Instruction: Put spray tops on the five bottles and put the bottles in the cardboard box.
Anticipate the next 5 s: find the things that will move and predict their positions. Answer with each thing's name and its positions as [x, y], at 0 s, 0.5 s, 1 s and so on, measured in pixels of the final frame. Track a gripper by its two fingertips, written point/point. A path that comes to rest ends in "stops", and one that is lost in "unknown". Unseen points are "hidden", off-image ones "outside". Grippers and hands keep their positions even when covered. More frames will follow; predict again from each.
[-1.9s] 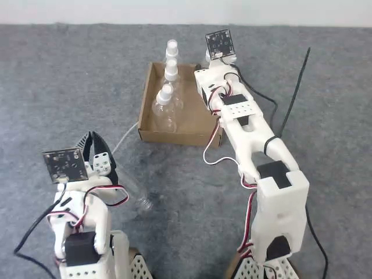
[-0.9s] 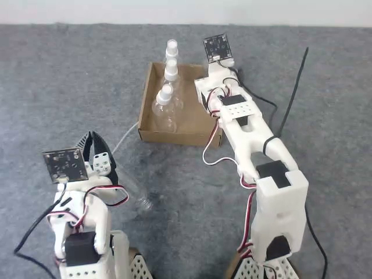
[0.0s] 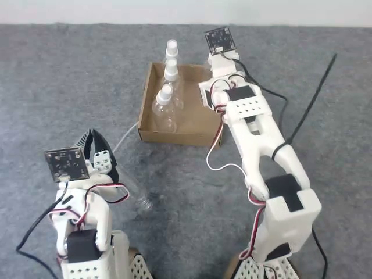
left gripper: [90, 129]/[93, 129] [90, 129]/[93, 129] [81, 128]/[85, 128] [73, 128]/[77, 127] [56, 140]/[58, 139] [38, 152]/[40, 150] [39, 151]/[41, 149] [41, 150]/[43, 148] [38, 152]/[39, 150] [35, 153]/[37, 152] [35, 154]/[37, 152]
right gripper: [206, 85]/[233, 80] [201, 93]/[227, 85] [200, 101]/[227, 90] [198, 108]/[227, 95] [160, 128]/[185, 112] [123, 149]/[144, 130] [119, 165]/[140, 146] [115, 181]/[137, 163] [116, 189]/[135, 173] [118, 191]/[133, 176] [119, 190]/[131, 177]

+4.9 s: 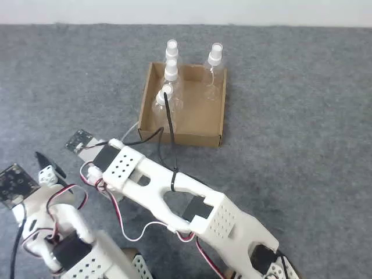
clear plastic bottle: [126, 185] hidden hidden hidden [188, 166] [227, 162] [253, 163] [259, 167] [260, 168] [263, 173] [270, 180]
right gripper: [119, 191]/[131, 177] [119, 188]/[132, 175] [120, 183]/[135, 168] [144, 176]/[161, 163] [178, 165]/[198, 160] [218, 157]/[238, 160] [245, 155]/[264, 164] [253, 158]/[269, 170] [255, 158]/[269, 173] [259, 163]/[271, 179] [266, 170]/[276, 187]

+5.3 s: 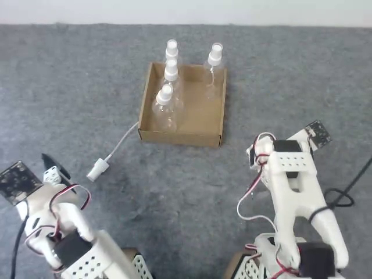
right gripper: [271, 171]/[281, 189] [270, 164]/[287, 185] [265, 173]/[292, 173] [269, 182]/[289, 164] [266, 190]/[275, 167] [266, 198]/[267, 171] [268, 199]/[269, 172] [271, 195]/[278, 170] [267, 191]/[284, 172] [263, 196]/[276, 173] [267, 196]/[274, 172]

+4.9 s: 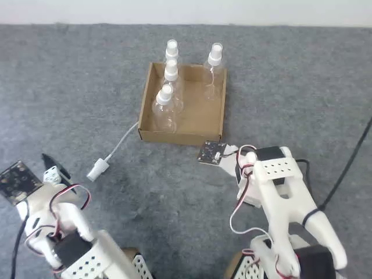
left gripper: [41, 155]/[43, 153] [41, 155]/[43, 153] [41, 155]/[43, 153] [41, 155]/[43, 153] [41, 155]/[43, 153] [50, 152]/[57, 150] [62, 149]/[74, 146] [71, 151]/[93, 151] [77, 160]/[106, 166] [82, 169]/[111, 177] [86, 167]/[108, 177]
right gripper: [266, 197]/[273, 172] [271, 194]/[277, 171] [273, 191]/[277, 172] [252, 190]/[263, 174] [212, 176]/[227, 161] [202, 173]/[218, 158] stops

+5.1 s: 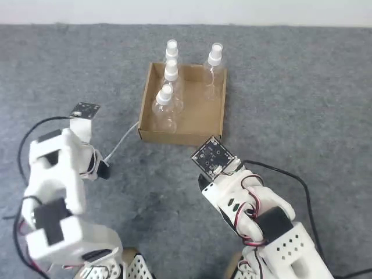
white spray top with tube: [110, 155] [104, 145] [84, 140] [83, 148] [82, 156] [82, 164] [82, 174] [83, 182] stops
left gripper: [87, 166]/[108, 177] [90, 163]/[101, 172] [67, 160]/[77, 170] [62, 159]/[69, 171] [58, 159]/[61, 172] [51, 159]/[56, 171] [42, 160]/[56, 167] [32, 164]/[57, 164] [27, 180]/[59, 164] [41, 193]/[57, 176] [50, 192]/[60, 176]

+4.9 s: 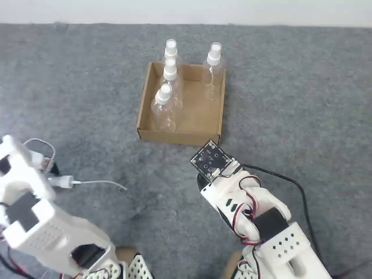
clear plastic bottle: hidden hidden hidden hidden hidden hidden [206, 180] [202, 185] [198, 189] stops
white spray top with tube: [83, 182] [83, 182] [84, 185] [80, 183] [70, 167] [86, 150] [107, 139] [120, 131] [132, 135] [142, 144] [155, 154]
left gripper: [49, 192]/[59, 176] [54, 190]/[62, 176] [59, 187]/[65, 175] [53, 178]/[59, 168] [40, 157]/[46, 147] [53, 131]/[60, 121] [71, 113]/[78, 102] [81, 103]/[85, 91] [90, 106]/[92, 94] [95, 115]/[105, 107] [111, 124]/[121, 116]
right gripper: [199, 173]/[216, 158] [199, 173]/[216, 158] [199, 173]/[216, 158] [200, 174]/[217, 159] [201, 177]/[218, 161] [196, 180]/[213, 161] [189, 181]/[207, 160] [185, 186]/[202, 164] [181, 191]/[196, 169] stops

